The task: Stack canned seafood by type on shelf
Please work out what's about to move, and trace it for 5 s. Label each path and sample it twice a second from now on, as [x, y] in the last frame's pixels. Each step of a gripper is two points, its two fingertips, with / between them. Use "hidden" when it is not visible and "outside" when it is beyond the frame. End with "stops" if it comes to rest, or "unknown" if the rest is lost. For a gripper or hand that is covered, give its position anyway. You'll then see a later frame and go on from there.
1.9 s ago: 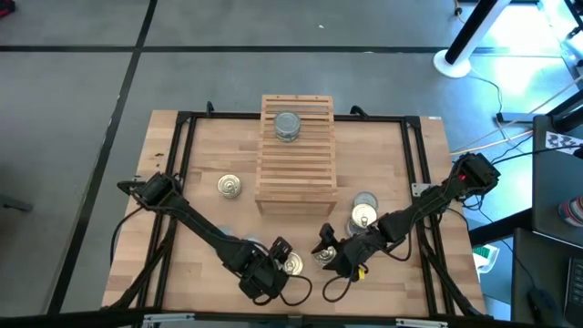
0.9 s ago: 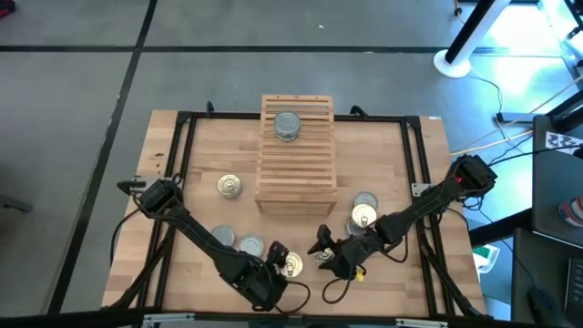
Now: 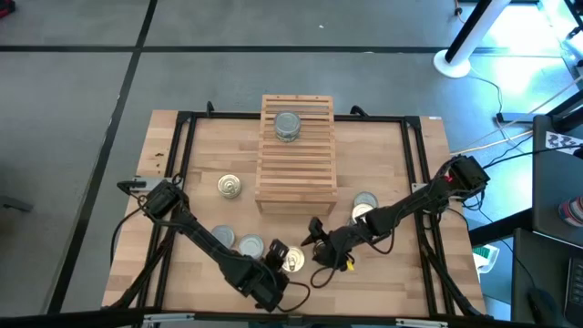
gold pull-tab can: [292, 261] [291, 255] [291, 250] [292, 242] [295, 239] [297, 239] stops
robot's left gripper: [283, 261]/[280, 265] [283, 260]/[283, 260] [286, 261]/[285, 261] [289, 254]/[289, 254] [292, 249]/[292, 249] [293, 249]/[293, 249] [294, 247]/[294, 247] [296, 246]/[296, 246] [298, 247]/[298, 247] stops
robot's right gripper: [311, 259]/[301, 246] [310, 261]/[300, 249] [310, 259]/[301, 246] [310, 259]/[301, 246] [311, 256]/[303, 242] [311, 253]/[304, 240] [310, 252]/[304, 238] [309, 250]/[304, 236] [308, 250]/[303, 236] [308, 247]/[303, 233] [308, 247]/[304, 238]

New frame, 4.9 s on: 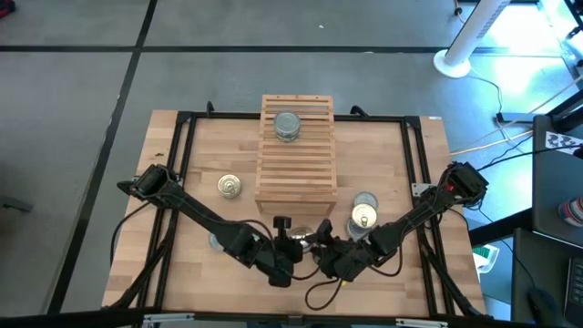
gold pull-tab can: [302, 239] [301, 238] [300, 237] [310, 214] [323, 186] [329, 159] [322, 142] [316, 136] [315, 135] [317, 138] [317, 140]
robot's left gripper: [300, 248]/[300, 248] [300, 248]/[300, 248] [298, 243]/[298, 253] [292, 232]/[292, 241] [297, 219]/[296, 226] [304, 196]/[304, 204] [304, 168]/[304, 175] [297, 163]/[298, 170] [293, 172]/[292, 179] stops
robot's right gripper: [308, 248]/[304, 237] [307, 247]/[304, 237] [307, 244]/[304, 235] [309, 232]/[306, 223] [320, 210]/[318, 202] [333, 171]/[333, 161] [323, 154]/[322, 143] [321, 144]/[319, 133] [320, 146]/[318, 132] [318, 152]/[316, 134] [318, 155]/[316, 137]

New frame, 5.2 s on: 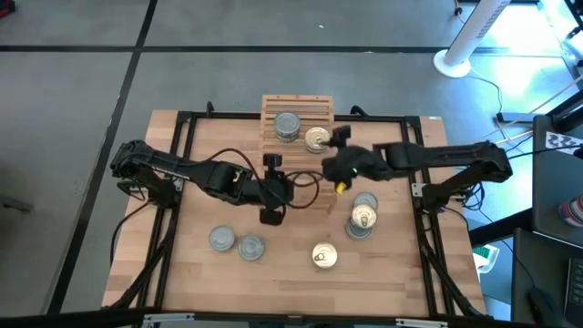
robot's left gripper: [293, 183]/[293, 190] [308, 231]/[306, 238] [321, 254]/[318, 260] [319, 265]/[316, 271] [318, 269]/[315, 274] [319, 263]/[315, 267] [317, 262]/[314, 267] [316, 261]/[315, 263] [313, 257]/[313, 257] [316, 258]/[316, 258] [323, 254]/[323, 254]
robot's right gripper: [322, 165]/[321, 145] [347, 230]/[339, 211] [352, 255]/[342, 238] [351, 272]/[340, 256] [343, 270]/[335, 255] [349, 272]/[342, 258] [354, 271]/[348, 256] [342, 267]/[339, 252] [333, 263]/[328, 249] stops

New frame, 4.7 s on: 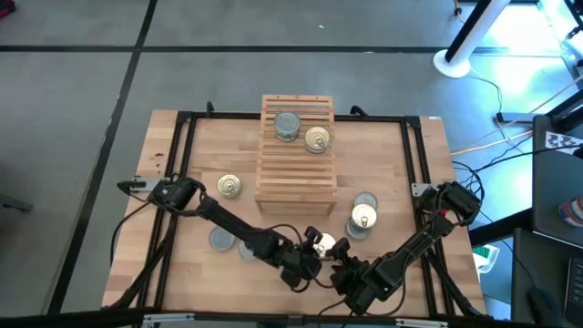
gold pull-tab can: [323, 245] [326, 244] [327, 243] [326, 242] [326, 240] [325, 240] [325, 240] [324, 232] [322, 224] [326, 178] [330, 148]
robot's left gripper: [318, 257]/[318, 257] [324, 254]/[324, 254] [325, 252]/[325, 252] [326, 251]/[326, 251] [326, 250]/[326, 250] [326, 249]/[326, 249] [325, 249]/[325, 251] [319, 245]/[317, 254] [300, 231]/[299, 238] [301, 219]/[301, 223] [307, 186]/[307, 186]
robot's right gripper: [331, 266]/[326, 251] [330, 264]/[326, 249] [329, 264]/[328, 247] [330, 259]/[330, 243] [327, 252]/[327, 237] [326, 248]/[327, 238] [326, 248]/[327, 239] [325, 250]/[324, 240] [327, 237]/[325, 229] [327, 188]/[328, 180] [356, 143]/[359, 133]

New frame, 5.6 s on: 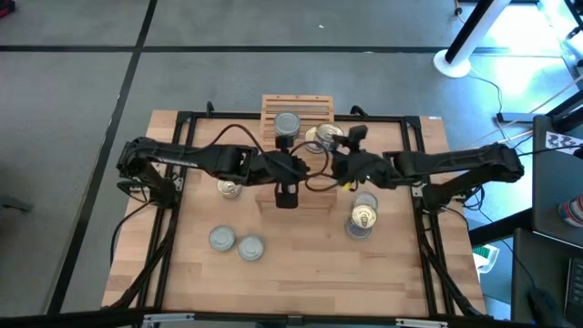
gold pull-tab can: [328, 138] [316, 140] [315, 138] [315, 137] stops
robot's left gripper: [309, 170]/[309, 170] [311, 163]/[311, 163] [310, 154]/[310, 154] [314, 145]/[314, 146] [317, 146]/[317, 147] [317, 145]/[317, 145] [317, 149]/[317, 150] [317, 158]/[317, 158] [297, 199]/[297, 200] [274, 238]/[274, 238] [259, 261]/[259, 266]
robot's right gripper: [331, 149]/[333, 137] [322, 149]/[323, 137] [321, 146]/[321, 135] [320, 148]/[320, 136] [319, 148]/[319, 136] [319, 151]/[319, 134] [319, 151]/[320, 133] [324, 159]/[325, 141] [331, 195]/[331, 175] [335, 253]/[326, 232] [314, 266]/[305, 247]

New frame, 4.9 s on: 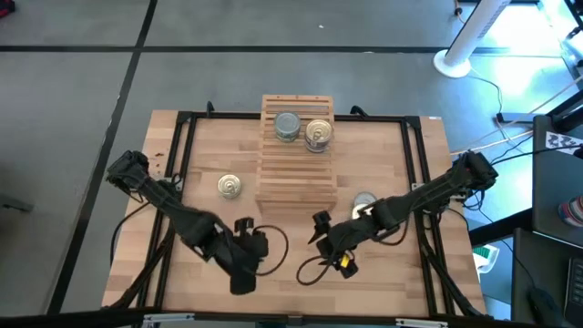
plain silver can: hidden [251, 247] [251, 247] [251, 247] [251, 246] [251, 243] [251, 242] [252, 242] [255, 242] [266, 246] [273, 249]
robot's left gripper: [263, 258]/[263, 261] [249, 265]/[248, 273] [247, 260]/[246, 268] [250, 258]/[250, 264] [250, 259]/[250, 264] [249, 255]/[249, 260] [250, 253]/[249, 258] [250, 255]/[250, 256] [253, 255]/[253, 255] [266, 261]/[266, 261] [274, 262]/[274, 262]
robot's right gripper: [318, 265]/[309, 246] [298, 268]/[288, 251] [291, 262]/[282, 246] stops

